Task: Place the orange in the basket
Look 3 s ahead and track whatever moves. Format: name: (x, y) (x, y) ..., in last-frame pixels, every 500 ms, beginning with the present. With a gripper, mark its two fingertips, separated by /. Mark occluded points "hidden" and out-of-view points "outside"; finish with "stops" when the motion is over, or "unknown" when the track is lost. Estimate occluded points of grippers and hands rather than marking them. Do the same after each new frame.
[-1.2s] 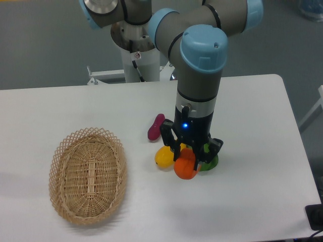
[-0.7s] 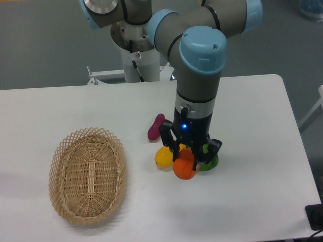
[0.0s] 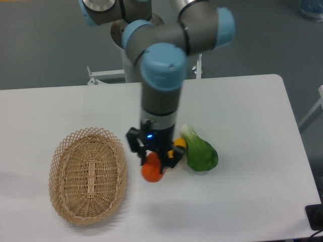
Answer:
orange: (153, 170) (102, 184) (90, 185) (80, 185) stops
gripper: (171, 168)/(156, 161) (108, 185)/(94, 180) (91, 185)/(79, 180) (85, 186)/(73, 181) (86, 188)/(73, 181) (90, 190)/(67, 179) (92, 189)/(65, 176)

